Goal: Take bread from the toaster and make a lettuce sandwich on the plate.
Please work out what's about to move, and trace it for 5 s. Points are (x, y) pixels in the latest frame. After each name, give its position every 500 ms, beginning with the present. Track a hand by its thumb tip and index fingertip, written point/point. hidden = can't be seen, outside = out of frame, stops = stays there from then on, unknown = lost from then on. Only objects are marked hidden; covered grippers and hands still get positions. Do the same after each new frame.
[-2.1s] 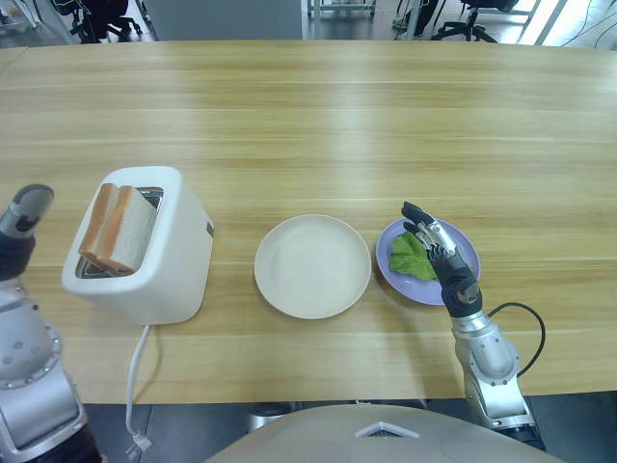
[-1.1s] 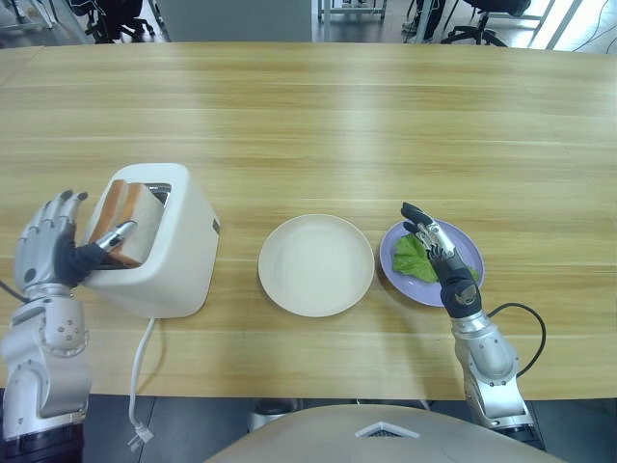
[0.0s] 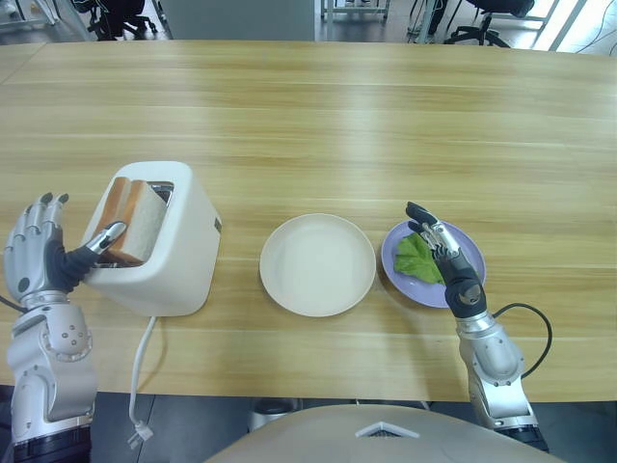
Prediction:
slice of white bread: (118, 222) (113, 219) (111, 214) (115, 186) (121, 131) (127, 76) (218, 111) (346, 223) (333, 249) (322, 271) (323, 279)
slice of white bread: (139, 224) (138, 224) (139, 222) (144, 217) (148, 215) (152, 213) (152, 213) (148, 216) (146, 218) (145, 220) (150, 219)
left robot hand: (124, 226)/(67, 196) (119, 229)/(62, 204) (117, 230)/(65, 208) (115, 200)/(71, 184) (105, 128)/(60, 115) (95, 55)/(50, 46) (191, 83)/(154, 71) (337, 202)/(316, 184) (324, 230)/(304, 217) (308, 244)/(287, 233) (285, 213)/(243, 179)
right robot hand: (411, 225)/(407, 209) (411, 226)/(407, 210) (411, 226)/(407, 210) (410, 225)/(406, 210) (408, 225)/(404, 209) (407, 224)/(402, 209) (429, 230)/(415, 203) (439, 256)/(414, 211) (379, 298)/(358, 249) (332, 333)/(316, 281) (342, 333)/(326, 282)

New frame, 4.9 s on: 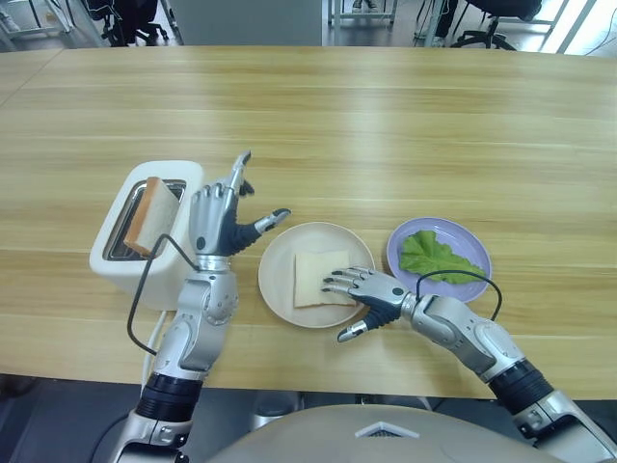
slice of white bread: (152, 219) (143, 221) (146, 215) (149, 210) (172, 197) (226, 174) (273, 181) (285, 208) (292, 227) (303, 259) (312, 269)
green lettuce leaf: (437, 258) (437, 255) (439, 254) (441, 253) (420, 256) (363, 264) (320, 275) (314, 282) stops
left robot hand: (289, 211)/(253, 191) (266, 222)/(204, 130) (224, 219)/(175, 154) (182, 216)/(147, 178) (174, 205)/(146, 186) (216, 181)/(189, 169) (256, 185)/(232, 177) (271, 207)/(250, 198) (278, 222)/(259, 215) (291, 249)/(276, 240) (299, 254)/(286, 245)
right robot hand: (339, 339)/(322, 289) (354, 309)/(340, 254) (388, 292)/(379, 250) (422, 276)/(417, 246) (422, 269)/(418, 246) (372, 275)/(362, 255) (329, 284)/(319, 265) (332, 288)/(323, 247) (344, 302)/(333, 238) (340, 342)/(318, 277) (332, 364)/(305, 302)

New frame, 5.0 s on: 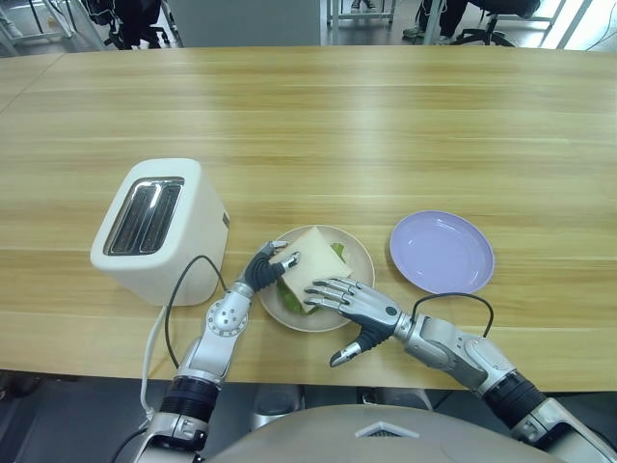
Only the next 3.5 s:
slice of white bread: (325, 283) (325, 281) (327, 278) (327, 277) (329, 275) (336, 258) (336, 226) (340, 206)
slice of white bread: (312, 269) (314, 266) (315, 262) (316, 259) (319, 257) (328, 241) (328, 211) (331, 190)
green lettuce leaf: (312, 280) (314, 277) (317, 274) (318, 274) (320, 272) (328, 256) (328, 224) (331, 204)
beige plate: (315, 279) (316, 277) (318, 274) (320, 273) (322, 271) (331, 254) (331, 222) (335, 202)
left robot hand: (299, 254)/(286, 245) (314, 255)/(295, 232) (250, 215)/(208, 148) (256, 239)/(252, 212) (281, 328)/(287, 316) (297, 322)/(304, 308) (306, 282)/(311, 266) (318, 285)/(319, 265)
right robot hand: (332, 364)/(305, 302) (328, 355)/(306, 295) (324, 339)/(312, 296) (348, 285)/(341, 269) (375, 352)/(369, 344) (354, 343)/(348, 332) (337, 294)/(330, 281) (334, 291)/(328, 275)

